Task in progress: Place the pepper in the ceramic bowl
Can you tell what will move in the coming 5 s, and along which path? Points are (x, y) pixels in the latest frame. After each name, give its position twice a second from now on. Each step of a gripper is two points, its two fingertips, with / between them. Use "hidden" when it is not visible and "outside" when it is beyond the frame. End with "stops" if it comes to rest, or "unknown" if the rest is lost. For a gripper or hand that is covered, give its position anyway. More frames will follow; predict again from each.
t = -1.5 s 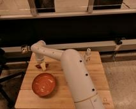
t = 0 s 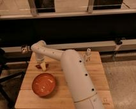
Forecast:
robot's right gripper: (43, 75)/(35, 67) (43, 75)/(35, 67) (43, 75)/(35, 67) (43, 75)/(35, 67) (43, 75)/(35, 67) (43, 75)/(35, 67) (43, 75)/(35, 67) (42, 75)/(35, 68) (41, 74)/(36, 69) (42, 74)/(36, 68) (39, 72)/(38, 70)

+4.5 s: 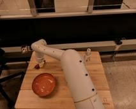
red chili pepper: (40, 65) (41, 65) (40, 64) (41, 62) (42, 64) (43, 66) (44, 68) (45, 71) (45, 73) (45, 74) (45, 77)
robot's right gripper: (42, 74)/(36, 68) (39, 72)/(38, 70) (39, 70)/(38, 70) (40, 70)/(39, 69) (42, 70)/(41, 70) (43, 72)/(42, 71) (44, 75)/(43, 75) (44, 79)/(43, 78) (45, 82)/(41, 79) (48, 84)/(39, 77) (48, 86)/(38, 77)

